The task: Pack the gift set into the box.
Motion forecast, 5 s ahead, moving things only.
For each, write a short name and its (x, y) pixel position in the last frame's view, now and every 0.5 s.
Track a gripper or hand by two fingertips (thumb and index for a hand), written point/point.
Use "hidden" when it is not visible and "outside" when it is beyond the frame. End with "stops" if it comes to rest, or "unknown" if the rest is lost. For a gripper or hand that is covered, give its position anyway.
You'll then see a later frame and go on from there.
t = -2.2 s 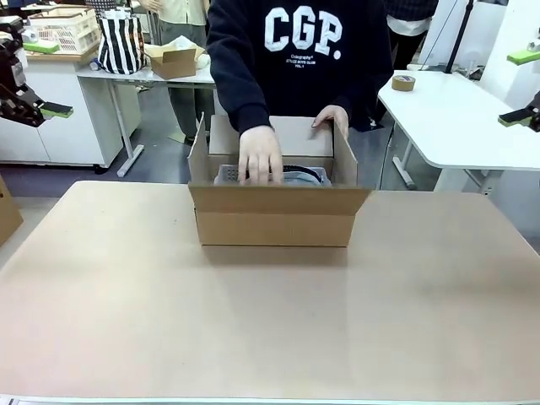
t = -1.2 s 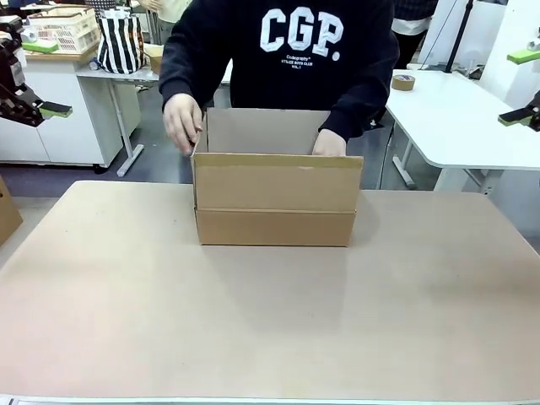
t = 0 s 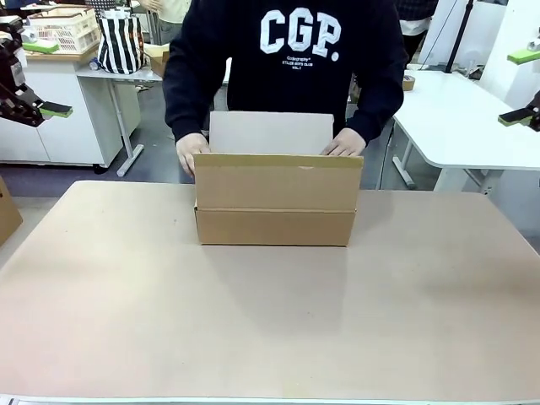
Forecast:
brown cardboard box: (276, 185) (276, 191) (276, 197) (276, 200) (276, 200) (275, 202) (275, 202) (274, 204) (277, 214) (282, 226) (275, 232)
hand on the left: (210, 158)/(201, 174) (217, 157)/(204, 172) (223, 156)/(206, 171) (236, 156)/(224, 169) (282, 159)/(283, 178) (278, 173)/(286, 187) (278, 176)/(281, 196) (275, 195)/(257, 218) (263, 190)/(240, 210) (250, 176)/(226, 194) (247, 176)/(222, 189)
hand on the right: (321, 154)/(330, 159) (324, 155)/(333, 163) (326, 155)/(337, 167) (303, 155)/(317, 169) (290, 157)/(319, 171) (286, 162)/(323, 176) (283, 161)/(312, 180) (259, 173)/(275, 185) (272, 175)/(291, 187) (295, 174)/(322, 189) (301, 178)/(330, 195)

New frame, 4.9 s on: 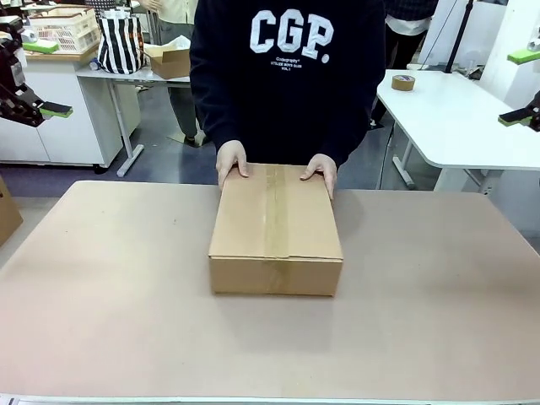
robot's left gripper: (58, 54)/(72, 111) (58, 54)/(72, 111) (58, 54)/(72, 111) (58, 54)/(72, 111) (59, 56)/(72, 112) (100, 91)/(113, 112) (124, 105)/(132, 106) (148, 118)/(160, 102) (193, 195)/(208, 165) (199, 203)/(214, 173) (204, 205)/(216, 176)
robot's right gripper: (507, 119)/(515, 60) (507, 119)/(515, 60) (507, 119)/(515, 60) (507, 119)/(515, 60) (505, 119)/(514, 60) (462, 100)/(474, 73) (441, 93)/(452, 83) (410, 100)/(423, 111) (340, 141)/(349, 165) (325, 161)/(332, 183) (321, 165)/(328, 188)

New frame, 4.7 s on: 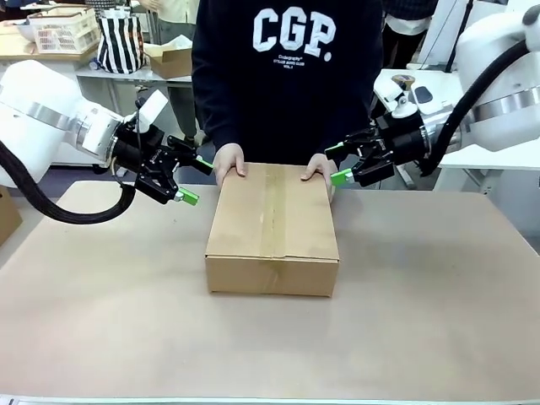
robot's left gripper: (198, 201)/(213, 171) (218, 211)/(227, 182) (238, 218)/(245, 190) (239, 219)/(247, 192) stops
robot's right gripper: (327, 157)/(333, 179) (315, 173)/(324, 197) (302, 190)/(307, 211) (298, 193)/(300, 215) stops

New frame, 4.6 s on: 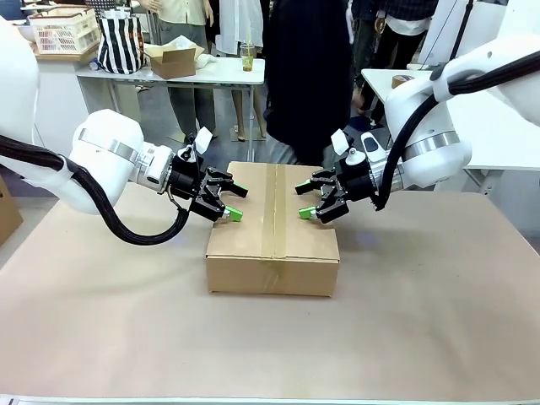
roll of brown packing tape: (403, 83) (403, 83) (403, 83) (379, 80) (340, 75) (300, 70) (287, 65) (302, 81) (300, 82) (289, 119) (285, 127)
hand on the left: outside outside (305, 162)/(321, 171) (299, 144)/(314, 153) (290, 114)/(304, 122) (280, 84)/(293, 91) (278, 68)/(285, 73) (272, 61)/(283, 54) (286, 61)/(303, 83) (300, 88)/(283, 108) (294, 109)/(286, 124)
hand on the right: outside outside (395, 81)/(413, 78) (377, 78)/(390, 74) (346, 72)/(352, 66) (316, 66)/(313, 59) (307, 74)/(283, 90) (306, 77)/(293, 84) (294, 103)/(265, 117) (296, 100)/(295, 114) (286, 105)/(293, 124)

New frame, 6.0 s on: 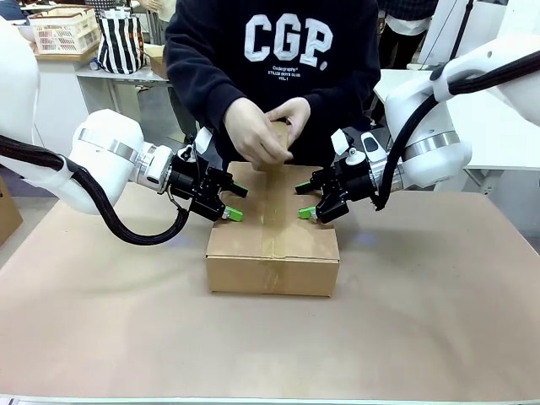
roll of brown packing tape: (277, 142) (278, 157) (277, 183) (278, 185) (280, 186) (281, 188) (281, 174) (278, 160) (277, 151) (277, 143) (276, 140)
hand on the left: (282, 150)/(292, 157) (276, 208)/(286, 224) (279, 267)/(289, 285) (284, 271)/(284, 289) (288, 274)/(280, 292) (293, 278)/(276, 296) (295, 208)/(287, 235) (292, 181)/(288, 210) (291, 178)/(287, 204) (290, 178)/(286, 202) (291, 177)/(287, 199)
hand on the right: (266, 117)/(287, 144) (267, 143)/(290, 161) (267, 170)/(289, 186) (269, 172)/(291, 188) (272, 174)/(292, 189) (275, 175)/(294, 191) (278, 154)/(291, 175) (273, 141)/(288, 163) (270, 134)/(288, 154) (270, 127)/(288, 146) (270, 127)/(288, 143)

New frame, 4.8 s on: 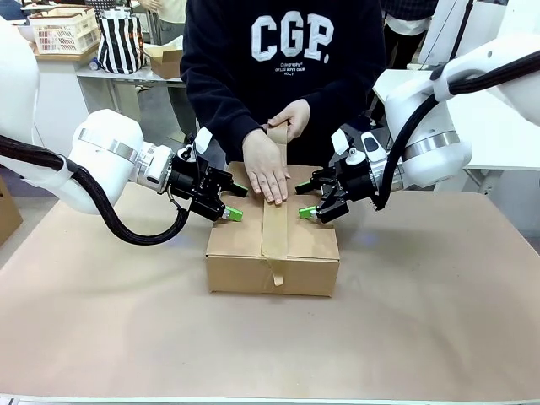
roll of brown packing tape: (277, 138) (276, 145) (277, 157) (276, 163) (275, 167) (273, 170) hidden hidden hidden hidden hidden
hand on the left: (289, 177)/(286, 200) (292, 179)/(288, 199) (290, 186)/(287, 204) (282, 172)/(284, 187) (276, 165)/(279, 177) (275, 165)/(279, 177) (273, 165)/(279, 177) (272, 165)/(279, 177) outside outside outside
hand on the right: (269, 123)/(288, 141) (270, 133)/(288, 148) (272, 150)/(287, 162) (274, 156)/(287, 168) (269, 157)/(286, 171) (264, 155)/(283, 172) outside outside outside outside outside

